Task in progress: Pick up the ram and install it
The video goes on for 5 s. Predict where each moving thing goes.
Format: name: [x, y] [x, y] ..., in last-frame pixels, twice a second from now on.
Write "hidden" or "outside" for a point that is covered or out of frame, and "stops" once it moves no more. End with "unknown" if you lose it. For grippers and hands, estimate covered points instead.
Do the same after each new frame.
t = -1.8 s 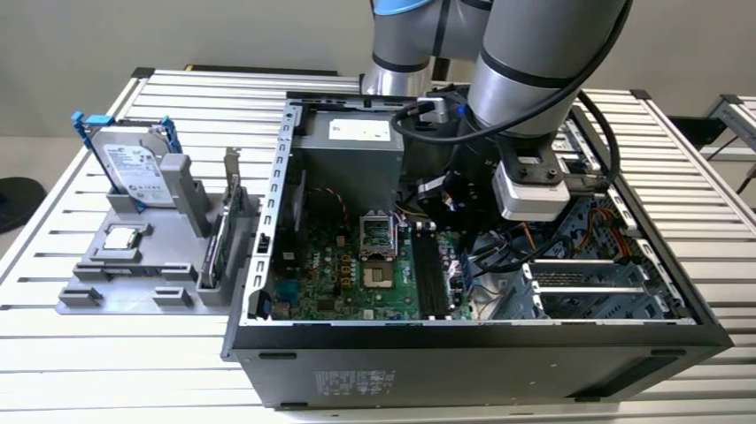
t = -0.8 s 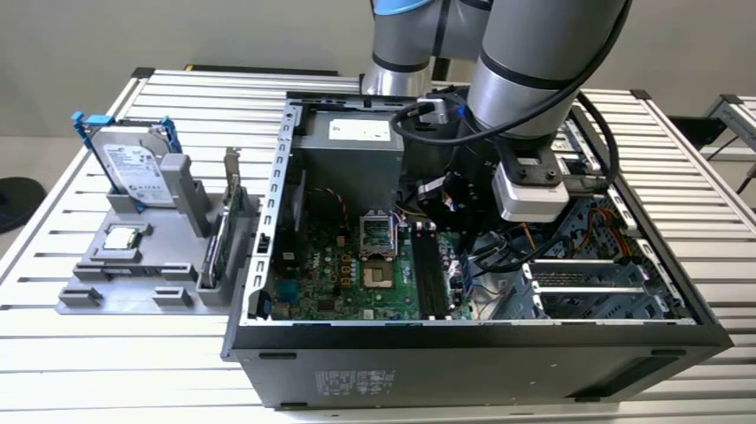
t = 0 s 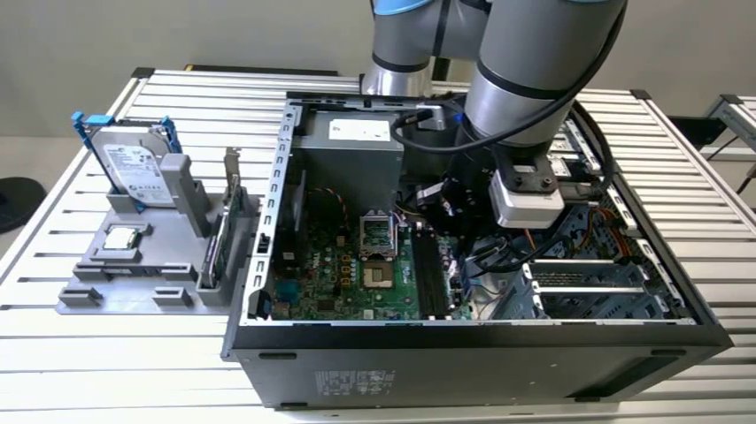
RAM stick: [462, 265] [460, 267] [459, 270] [458, 271] [457, 272] [456, 271] [455, 270] [452, 270] stops

